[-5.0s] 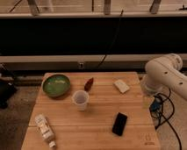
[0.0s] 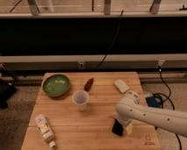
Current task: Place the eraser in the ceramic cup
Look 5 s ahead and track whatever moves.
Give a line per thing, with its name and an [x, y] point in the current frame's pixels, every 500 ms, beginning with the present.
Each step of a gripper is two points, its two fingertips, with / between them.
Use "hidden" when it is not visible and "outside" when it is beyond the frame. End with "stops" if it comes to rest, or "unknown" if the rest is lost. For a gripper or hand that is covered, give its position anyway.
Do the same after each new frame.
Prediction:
black rectangular eraser: [120, 124] [120, 123] [119, 122] [119, 121] [119, 120] [119, 119] [119, 118] [118, 117] [118, 116] [118, 115] [118, 114]
robot's right gripper: [128, 134]/[113, 117] [128, 134]/[113, 117] [128, 134]/[113, 118] [128, 134]/[113, 118] [126, 133]/[114, 119] [127, 133]/[113, 119] [123, 129]/[117, 122] [123, 129]/[117, 123] [120, 125]/[119, 123] [119, 121]/[118, 120] [117, 114]/[116, 113]

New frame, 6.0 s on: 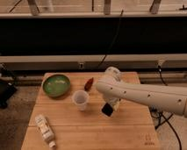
black rectangular eraser: [110, 106] [106, 104] [101, 101] [96, 99] [92, 97] [88, 95] [85, 93] [83, 91] [82, 89] [82, 91] [82, 92]
robot's right gripper: [110, 105]/[109, 105] [105, 103]/[104, 102] [99, 100]/[98, 100] [94, 99]/[92, 98] [91, 96]/[90, 95] [89, 94]/[88, 94] [88, 93]/[87, 92] [84, 89]/[83, 89] [84, 89]/[81, 87] [89, 93]/[75, 86] [90, 94]/[72, 86]

